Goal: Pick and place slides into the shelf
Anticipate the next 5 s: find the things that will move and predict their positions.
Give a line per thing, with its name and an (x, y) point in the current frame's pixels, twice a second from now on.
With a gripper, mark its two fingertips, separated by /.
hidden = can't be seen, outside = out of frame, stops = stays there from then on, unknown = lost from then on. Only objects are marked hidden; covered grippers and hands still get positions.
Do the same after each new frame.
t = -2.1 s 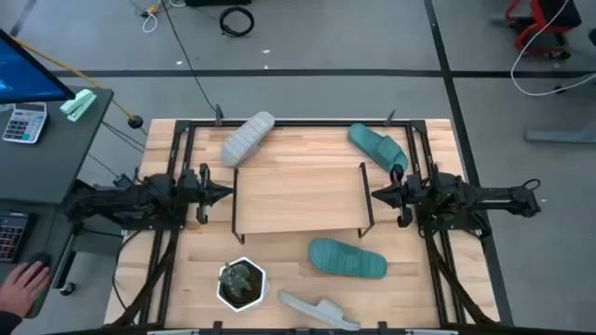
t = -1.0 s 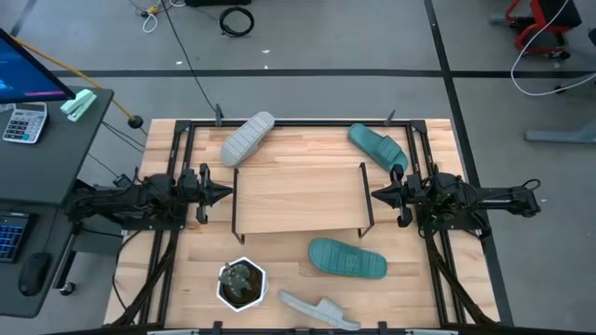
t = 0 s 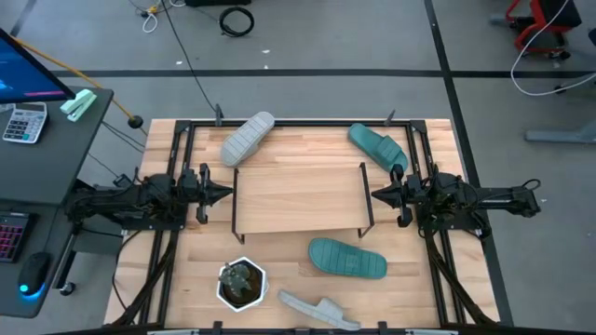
robot's left gripper: (232, 190)/(232, 191) (232, 190)/(232, 191) (232, 190)/(232, 191) (232, 189)/(232, 192) (232, 190)/(232, 191) (232, 190)/(232, 191) (232, 190)/(232, 191) (232, 189)/(232, 191) (227, 182)/(227, 183) (219, 148)/(220, 148) (239, 125)/(241, 126)
robot's right gripper: (371, 195)/(371, 194) (371, 195)/(371, 194) (371, 195)/(371, 194) (371, 195)/(371, 194) (371, 195)/(371, 194) (371, 195)/(371, 194) (371, 195)/(371, 194) (370, 196)/(370, 195) (378, 179)/(377, 178) (417, 144)/(417, 143) (433, 143)/(433, 142)

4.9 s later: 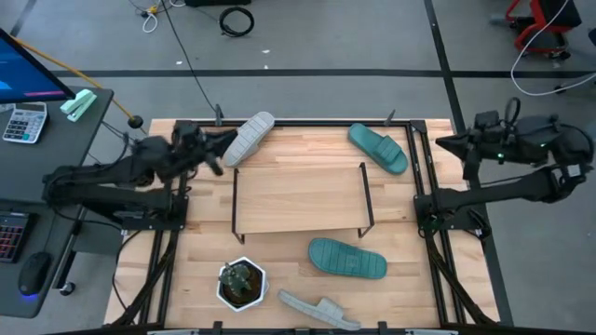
light gray slide sandal: (248, 139) (248, 139) (248, 139) (248, 139) (248, 139) (247, 139) (248, 140) (248, 138) (248, 128) (251, 108) (271, 87)
robot's left gripper: (238, 129)/(239, 130) (229, 120)/(235, 121) (219, 132)/(229, 132) (213, 142)/(228, 143) (216, 143)/(231, 143) (222, 147)/(235, 146) (227, 148)/(233, 148) (228, 149)/(228, 149) (227, 136)/(227, 136) (227, 120)/(227, 120) (240, 105)/(240, 105)
robot's right gripper: (432, 143)/(433, 142) (427, 150)/(428, 149) (424, 152)/(425, 151) (423, 153)/(425, 150) (414, 156)/(419, 151) (407, 159)/(412, 153) (407, 157)/(412, 152) (408, 156)/(413, 150) (408, 155)/(413, 150) (406, 150)/(411, 145) (388, 121)/(392, 116)

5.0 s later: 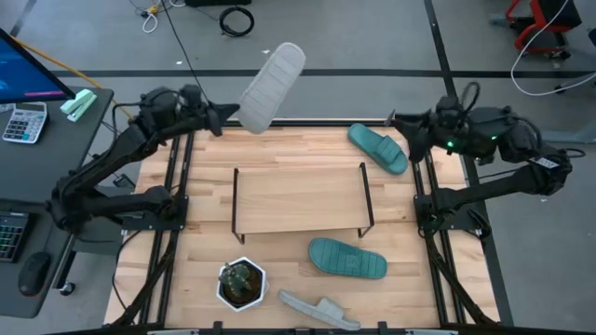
light gray slide sandal: (271, 87) (275, 151) stops
robot's left gripper: (240, 105)/(240, 105) (247, 109)/(247, 109) (253, 119)/(253, 120) (258, 119)/(263, 121) (268, 135)/(272, 136) (248, 131)/(252, 133) (235, 134)/(243, 135) (246, 147)/(255, 149) (249, 148)/(260, 151) (251, 157)/(263, 160) (257, 162)/(263, 164)
robot's right gripper: (388, 121)/(392, 116) (361, 110)/(366, 105) (352, 114)/(360, 108) (351, 123)/(358, 115) (346, 133)/(355, 123) (322, 121)/(331, 114) (306, 121)/(313, 113) (312, 137)/(318, 128) (311, 149)/(315, 138) stops

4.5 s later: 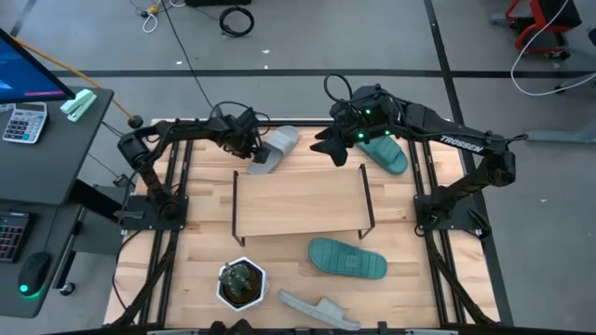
light gray slide sandal: (273, 153) (274, 149) (276, 145) (270, 133) (253, 108) (250, 107) (257, 115) (264, 123) stops
robot's left gripper: (251, 157)/(263, 160) (257, 162)/(263, 164) (260, 156)/(261, 157) (258, 142)/(259, 143) (241, 121)/(242, 121) (240, 130)/(240, 130) (248, 138)/(249, 138) (252, 144)/(252, 144) stops
robot's right gripper: (310, 148)/(315, 138) (310, 146)/(316, 135) (311, 144)/(316, 134) (311, 141)/(317, 131) (312, 115)/(322, 105) (310, 90)/(319, 86) (280, 100)/(285, 95) (277, 103)/(287, 98) (284, 90)/(294, 87) (283, 90)/(291, 87) (284, 92)/(285, 91)

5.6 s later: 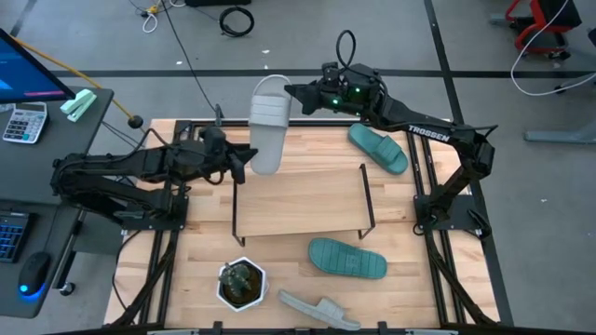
light gray slide sandal: (269, 123) (270, 121) (258, 147) (253, 164) (253, 165) (253, 172) (254, 177) (253, 178) stops
robot's left gripper: (254, 145)/(258, 150) (230, 128)/(237, 133) (211, 124)/(215, 127) stops
robot's right gripper: (285, 87)/(286, 86) (286, 87)/(287, 87) (268, 113)/(268, 113) (260, 127)/(261, 127) (262, 131)/(262, 131) (262, 135)/(263, 136) (265, 144)/(266, 144) (263, 143)/(264, 144) (265, 145)/(266, 146) (267, 149)/(268, 149) (261, 145)/(262, 145)

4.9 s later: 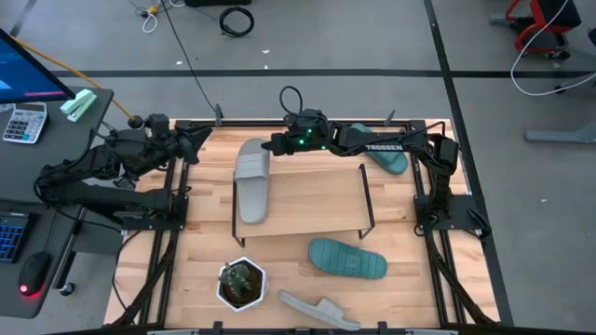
robot's left gripper: (209, 126)/(213, 128) (209, 126)/(213, 128) (209, 127)/(213, 129) (209, 127)/(213, 129) (214, 128)/(218, 131) (232, 137)/(236, 140) (239, 141)/(241, 145) (240, 142)/(242, 146) (241, 139)/(243, 143) (245, 143)/(247, 147) (247, 149)/(249, 153)
robot's right gripper: (262, 145)/(263, 145) (254, 153)/(255, 153) (257, 157)/(261, 157) (258, 151)/(264, 151) (278, 137)/(284, 135) (343, 167)/(346, 158) (374, 208)/(376, 199) (380, 290)/(381, 278) outside outside/(362, 319) (340, 326)/(343, 304)

